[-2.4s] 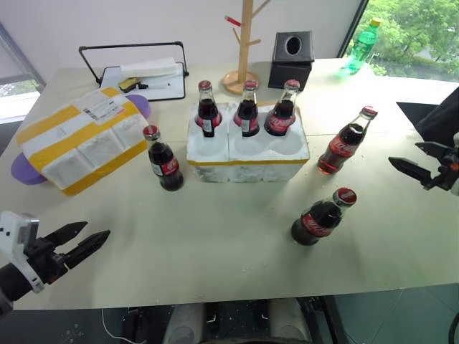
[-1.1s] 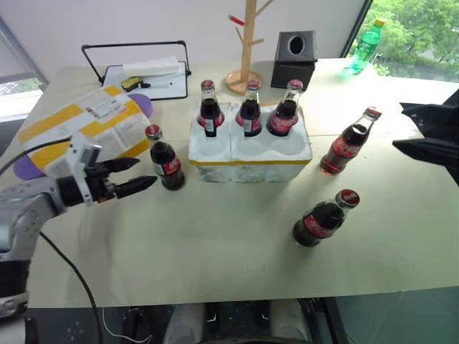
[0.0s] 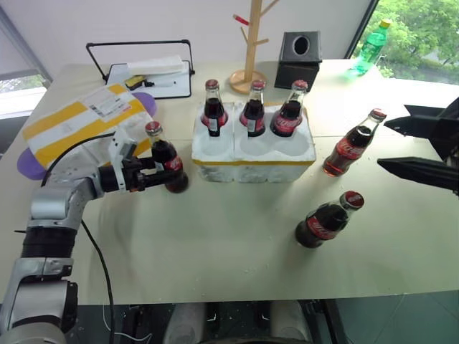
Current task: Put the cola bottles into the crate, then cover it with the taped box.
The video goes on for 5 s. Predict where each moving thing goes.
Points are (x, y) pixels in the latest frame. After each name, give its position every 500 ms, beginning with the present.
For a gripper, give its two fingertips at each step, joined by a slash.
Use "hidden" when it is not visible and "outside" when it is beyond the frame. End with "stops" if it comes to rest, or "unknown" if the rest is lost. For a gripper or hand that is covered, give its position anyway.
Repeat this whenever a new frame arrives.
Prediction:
glass cola bottle: (168, 160) (176, 93) (207, 105) (217, 118) (219, 126) (221, 134) (222, 135) (222, 135) (221, 135) (218, 135) (216, 135)
glass cola bottle: (326, 221) (330, 221) (331, 221) (331, 221) (332, 221) (333, 221) (333, 221) (333, 221) (328, 209) (307, 152) (282, 107)
white foam box with yellow tape: (90, 136) (92, 133) (93, 133) (93, 132) (97, 131) (100, 131) (100, 130) (100, 130) (99, 131) (94, 132) (90, 133)
left gripper: (169, 160)/(182, 173) (180, 101)/(192, 119) (208, 110)/(218, 127) (213, 126)/(220, 144) (199, 142)/(199, 166) (184, 157)/(178, 189) (194, 174)/(188, 208) (203, 176)/(196, 212) (209, 177)/(203, 213) (209, 170)/(206, 205) (210, 163)/(210, 198)
right gripper: (384, 124)/(377, 161) (378, 131)/(368, 167) (377, 137)/(365, 171) (377, 141)/(363, 171) (382, 153)/(367, 180) (388, 165)/(370, 189) (364, 204)/(346, 231) (345, 217)/(324, 241) (331, 202)/(304, 218) (310, 146)/(283, 162) (285, 102)/(258, 119)

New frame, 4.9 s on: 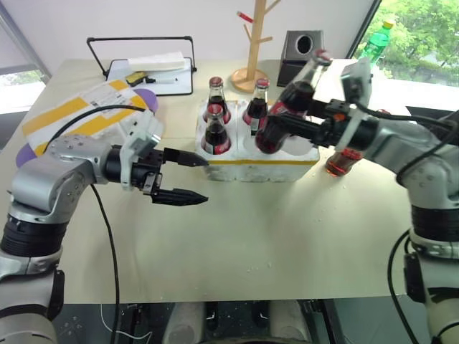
glass cola bottle: (290, 106) (268, 121) (261, 132) (258, 135) (257, 135) stops
glass cola bottle: (355, 145) (355, 145) (355, 145) (354, 145) (353, 145) (353, 145) (353, 143) (370, 69) (316, 105) (299, 128) (295, 131)
left gripper: (209, 164)/(209, 199) (210, 161)/(212, 197) (214, 159)/(215, 194) (221, 158)/(219, 192) (226, 157)/(223, 192) (223, 155)/(221, 191) (221, 153)/(221, 190) (222, 150)/(223, 186) (219, 146)/(221, 182) (218, 144)/(220, 181) (126, 159)/(131, 186)
right gripper: (293, 102)/(267, 117) (270, 120)/(249, 136) (279, 129)/(257, 145) (340, 148)/(312, 158) (372, 156)/(343, 160) (365, 142)/(336, 146) (358, 132)/(332, 137) (364, 61)/(338, 66) (314, 97)/(288, 105) (297, 126)/(275, 136) (316, 99)/(297, 114)

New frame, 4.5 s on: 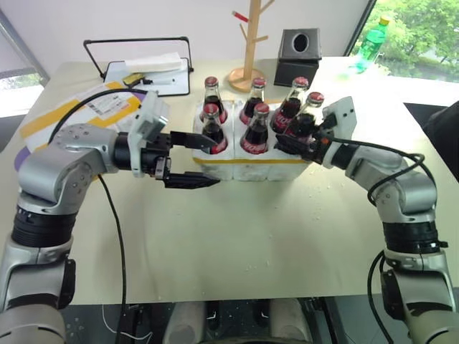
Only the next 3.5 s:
glass cola bottle: (299, 128) (295, 131) (290, 134) (291, 134) (294, 135) stops
white foam box with yellow tape: (88, 134) (87, 135) (86, 135) (86, 135) (89, 117) (95, 58) (227, 38) (265, 77)
left gripper: (218, 144)/(220, 181) (126, 159)/(131, 186) (34, 175)/(42, 191) (53, 164)/(61, 179) (62, 136)/(71, 152) (57, 73)/(68, 91) (162, 38)/(169, 56) (205, 71)/(209, 90)
right gripper: (297, 126)/(275, 136) (316, 99)/(297, 114) (336, 72)/(319, 91) (348, 77)/(337, 112) (363, 90)/(351, 127) (373, 106)/(357, 137) (375, 111)/(356, 140) (377, 111)/(356, 138)

